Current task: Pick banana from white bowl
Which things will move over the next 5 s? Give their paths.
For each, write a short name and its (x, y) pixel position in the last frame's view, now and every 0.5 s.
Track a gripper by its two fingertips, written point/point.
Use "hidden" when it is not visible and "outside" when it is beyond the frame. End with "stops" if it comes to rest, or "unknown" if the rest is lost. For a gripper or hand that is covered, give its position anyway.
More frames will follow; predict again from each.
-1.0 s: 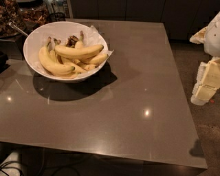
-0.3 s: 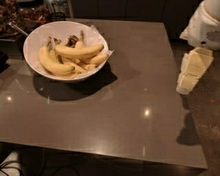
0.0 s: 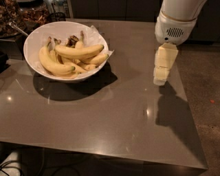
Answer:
robot gripper: (159, 83)/(159, 34) (153, 79)/(154, 31) (136, 73)/(136, 26) (125, 70)/(126, 24) (121, 68)/(122, 23) (112, 64)/(114, 22) (103, 59)/(105, 20) (95, 57)/(98, 21) (91, 62)/(95, 26) (89, 63)/(92, 30) (87, 62)/(89, 32)

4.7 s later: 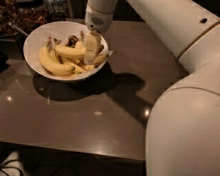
yellow banana: (79, 52) (79, 52) (79, 52) (79, 52) (79, 52) (79, 52) (80, 51) (82, 49) (82, 47) (81, 45) (83, 45)
robot gripper: (88, 63)/(91, 31) (86, 62)/(89, 32) (84, 60)/(86, 34) (82, 60)/(84, 39) (81, 59)/(83, 44) (81, 59)/(82, 48) (82, 58)/(83, 48) (84, 57)/(84, 46) (84, 55)/(84, 44) (84, 53)/(83, 42) (87, 54)/(85, 42)

